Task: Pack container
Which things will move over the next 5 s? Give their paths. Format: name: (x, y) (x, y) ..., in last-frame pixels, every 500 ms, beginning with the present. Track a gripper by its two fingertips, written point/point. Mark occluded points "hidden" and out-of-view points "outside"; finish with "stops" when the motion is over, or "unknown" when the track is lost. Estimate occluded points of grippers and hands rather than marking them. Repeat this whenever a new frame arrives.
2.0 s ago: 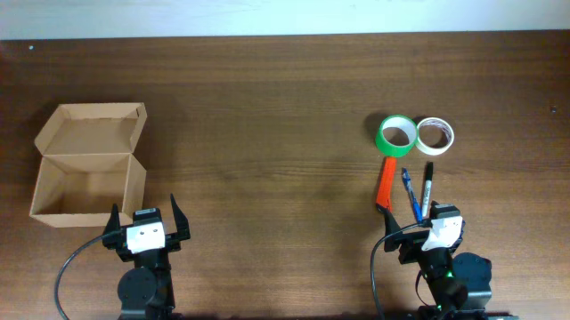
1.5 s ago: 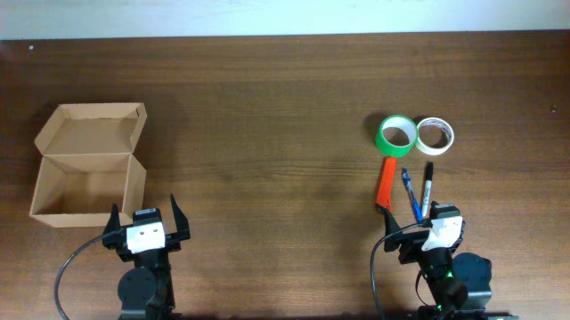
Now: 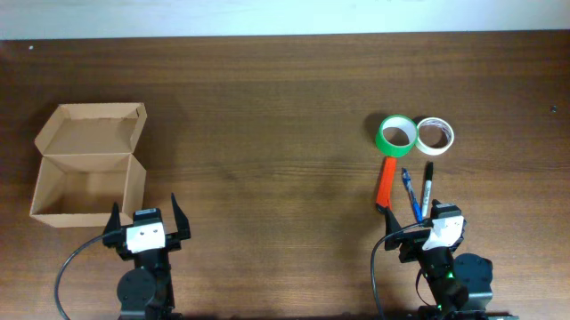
open cardboard box: (88, 165) (88, 165) (88, 165) (88, 165) (88, 165) (88, 165) (91, 169) (105, 159) (166, 91) (258, 110) (293, 115)
robot's left gripper: (119, 203)/(171, 195) (115, 185)/(174, 184) (84, 87)/(152, 93) (100, 83)/(158, 90) (102, 151)/(152, 152) (107, 180)/(141, 176) (129, 185)/(148, 183) (149, 182)/(149, 182) (216, 100)/(216, 100) (316, 140)/(316, 140) (337, 139)/(337, 139)
robot's right gripper: (388, 208)/(432, 201) (398, 196)/(444, 192) (508, 68)/(558, 86) (542, 62)/outside (533, 75)/outside (533, 76)/outside (532, 76)/outside (530, 80)/outside (525, 87)/(565, 114) (521, 93)/(560, 120) (521, 94)/(560, 121)

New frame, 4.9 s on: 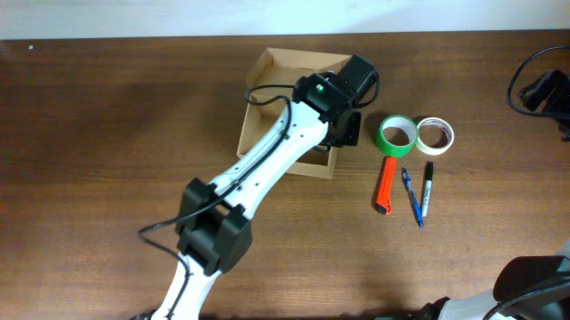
open cardboard box: (295, 113) (289, 123) stops
green tape roll: (396, 135) (396, 135) (396, 135) (396, 135) (396, 135) (396, 135) (396, 135) (396, 134) (399, 114) (358, 86) (275, 110)
robot's left gripper: (338, 136)/(338, 136) (331, 141)/(331, 141) (322, 139)/(335, 141) (307, 95)/(329, 99) (224, 90)/(226, 90) (84, 83)/(137, 79) outside/(39, 97) outside/(33, 100) stops
robot's right gripper: (521, 93)/(560, 121) (519, 94)/(557, 122) (519, 94)/(557, 122) (520, 92)/(559, 119) (517, 90)/(555, 114) (405, 91)/(448, 97) (412, 120)/(434, 131) (404, 135)/(422, 143) (412, 139)/(412, 139) (400, 50)/(400, 50) (287, 106)/(287, 105)

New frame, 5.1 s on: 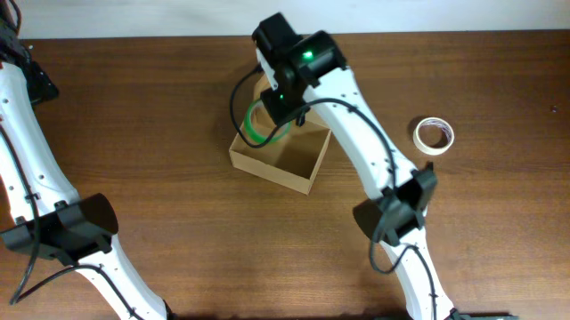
green tape roll: (268, 122) (268, 139) (275, 144) stops
white tape roll: (434, 136) (434, 136) (434, 136) (434, 136) (434, 136) (434, 136) (431, 124) (425, 95) (344, 51) (292, 109) (271, 134)
robot's right gripper: (285, 113)/(286, 113) (283, 129)/(283, 129) (290, 141)/(299, 136) (360, 67)/(384, 60) (475, 102)/(503, 110) (442, 138)/(470, 148) (436, 148)/(451, 155) (443, 138)/(443, 138) (353, 53)/(353, 52) (286, 119)/(286, 119) (287, 130)/(288, 130)

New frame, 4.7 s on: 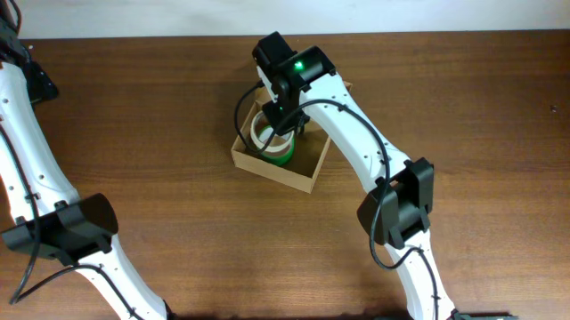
orange box cutter: hidden hidden hidden (386, 185) (386, 185) (386, 185) (385, 138) (384, 79) (340, 101) (296, 137) (278, 156)
robot's right gripper: (288, 123)/(288, 123) (285, 132)/(285, 132) (280, 130)/(294, 123) (459, 81)/(491, 82) (391, 168)/(412, 175) (374, 182)/(393, 188) (381, 175)/(384, 176) (387, 75)/(390, 74) (286, 122)/(288, 119) (278, 150)/(280, 148) (272, 169)/(273, 167)

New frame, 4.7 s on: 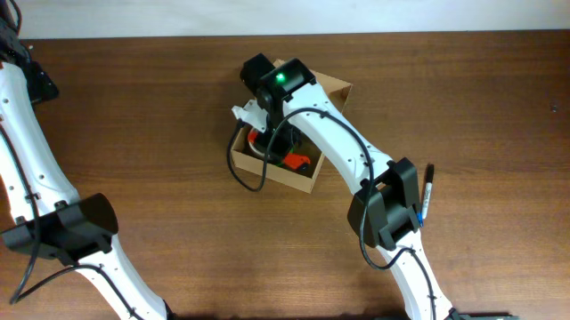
orange box cutter: (279, 151) (278, 160) (277, 169) (277, 176) stops
blue pen: (412, 197) hidden hidden hidden (412, 197) (412, 197) (411, 200) (412, 197) (417, 196) (402, 154) (352, 111)
robot's right gripper: (275, 154)/(277, 153) (270, 172)/(274, 167) (271, 175)/(278, 165) (337, 96)/(354, 83) (425, 163)/(446, 163) (407, 190)/(422, 192) (400, 194)/(414, 196) (406, 190)/(419, 192) (419, 188)/(420, 188) (422, 150)/(422, 150) (328, 108)/(328, 108)

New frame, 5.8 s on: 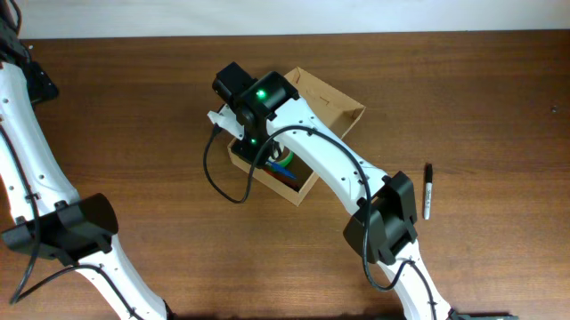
robot's right gripper: (254, 155)/(254, 155) (258, 158)/(258, 158) (258, 159)/(258, 159) (258, 166)/(259, 164) (259, 156)/(266, 147) (410, 79)/(430, 72) (425, 173)/(446, 173) (406, 191)/(427, 193) (410, 190)/(431, 193) (446, 151)/(466, 160) (482, 179)/(502, 193)

